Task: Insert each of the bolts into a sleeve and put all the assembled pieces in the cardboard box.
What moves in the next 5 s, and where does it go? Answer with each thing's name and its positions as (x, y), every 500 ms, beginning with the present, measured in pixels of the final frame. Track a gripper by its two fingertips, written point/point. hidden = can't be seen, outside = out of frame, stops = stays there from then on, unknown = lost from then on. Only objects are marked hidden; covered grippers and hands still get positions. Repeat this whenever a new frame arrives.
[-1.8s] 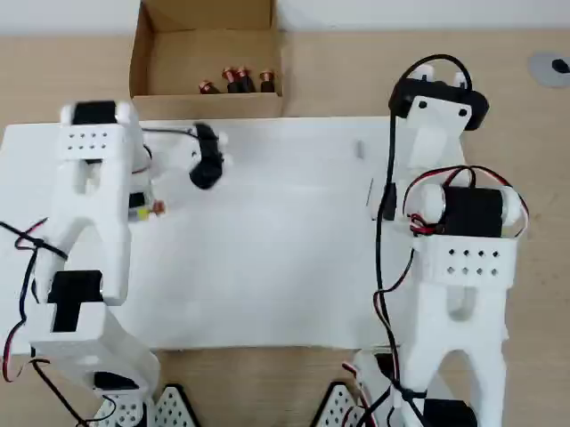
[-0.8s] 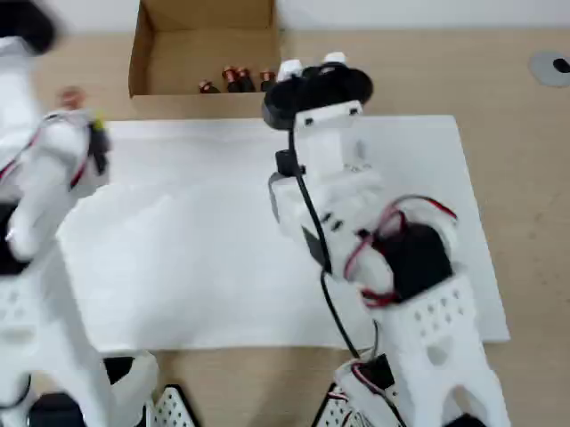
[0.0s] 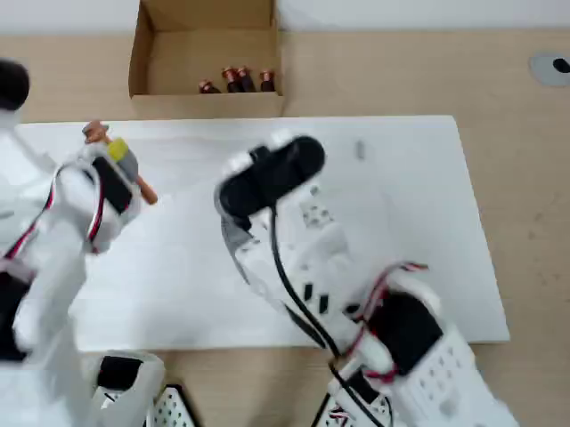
copper bolt: (119, 162) (123, 176) (175, 186) (173, 212) (169, 229) (181, 238) (182, 238) (189, 236) (174, 219) (180, 219) (186, 222)
black sleeve: hidden (242, 222) (208, 256) (198, 265) (198, 264) (201, 265) (201, 265) (205, 262) (200, 260) (202, 260) (206, 258)
left gripper: (102, 148)/(119, 139) (100, 166)/(123, 155) (158, 177)/(181, 168) (152, 202)/(179, 196) (146, 217)/(174, 212) (160, 223)/(188, 222) (160, 223)/(188, 222) (169, 221)/(195, 222) (152, 205)/(179, 201) (159, 206)/(185, 203) (167, 209)/(192, 208)
right gripper: (222, 197)/(240, 188) (231, 228)/(252, 209) (196, 264)/(209, 242) (186, 270)/(200, 249) (186, 270)/(200, 250) (188, 271)/(201, 250) (188, 271)/(201, 249) (193, 268)/(207, 246) (189, 266)/(204, 245) (190, 267)/(204, 245) (195, 265)/(208, 242)

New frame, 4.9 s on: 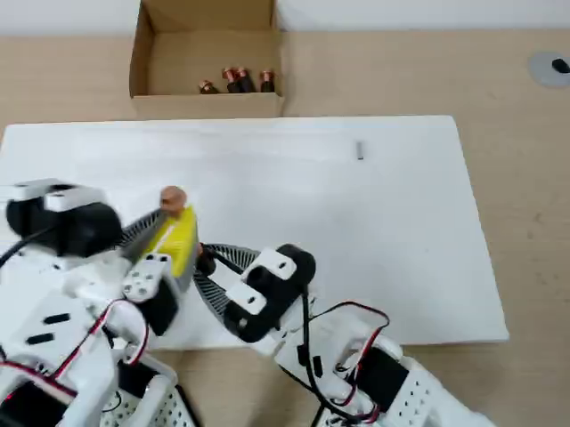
copper bolt: (185, 222) (190, 224) (192, 226) (209, 223) (216, 238) hidden hidden hidden hidden hidden hidden
black sleeve: (205, 260) (211, 251) (215, 246) (218, 244) (217, 239) hidden hidden hidden hidden hidden hidden
left gripper: (166, 208)/(191, 206) (170, 214)/(196, 212) (173, 218)/(199, 216) (188, 214)/(208, 218) (166, 238)/(197, 244) (131, 248)/(148, 252) (101, 259)/(107, 261) (94, 272)/(100, 274) stops
right gripper: (193, 266)/(207, 244) (199, 259)/(215, 236) (203, 254)/(220, 231) (208, 253)/(223, 229) (204, 244)/(224, 223) (204, 135)/(222, 121) (202, 43)/(218, 36) (203, 37)/(217, 32) (218, 73)/(232, 70) (216, 89)/(229, 84) (209, 94)/(222, 87)

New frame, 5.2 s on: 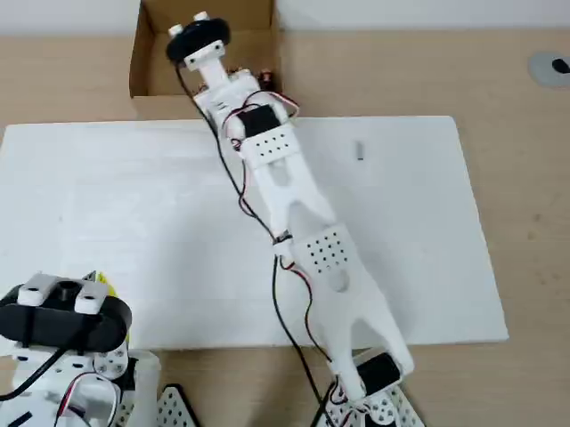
left gripper: (95, 270)/(101, 272) (95, 270)/(101, 272) (95, 270)/(101, 272) (102, 270)/(108, 272) (108, 270)/(115, 272) (114, 269)/(121, 271) (121, 267)/(128, 270) (127, 266)/(134, 268) (132, 264)/(139, 267) stops
right gripper: (206, 95)/(219, 88) (202, 97)/(230, 80) (225, 93)/(252, 76) (269, 154)/(290, 142) (313, 215)/(328, 208) (348, 264)/(358, 262) stops

